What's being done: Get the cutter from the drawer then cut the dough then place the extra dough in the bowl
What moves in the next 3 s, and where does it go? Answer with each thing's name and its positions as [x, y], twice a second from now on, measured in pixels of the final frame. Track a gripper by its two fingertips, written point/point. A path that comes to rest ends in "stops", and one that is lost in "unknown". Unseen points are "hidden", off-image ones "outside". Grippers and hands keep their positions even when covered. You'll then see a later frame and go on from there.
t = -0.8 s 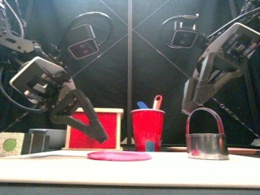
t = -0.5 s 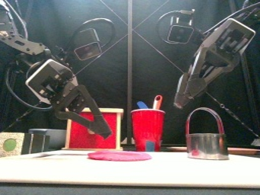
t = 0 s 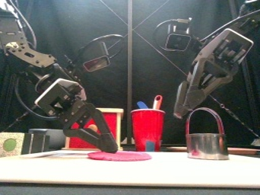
pink dough ring: [119, 156] [119, 157] [114, 94] [88, 74] [63, 98] hidden hidden
left gripper: [114, 153]/[116, 150] [118, 155]/[119, 153] [112, 86]/[113, 84] [85, 64]/[87, 63] [62, 87]/[64, 85] [53, 104]/[57, 102] [61, 96]/[65, 91]
right gripper: [180, 118]/[175, 116] [175, 115]/[171, 113] [173, 116]/[169, 114] [172, 120]/[168, 117] [158, 110]/[154, 107] [150, 104]/[146, 101] [143, 95]/[140, 92]

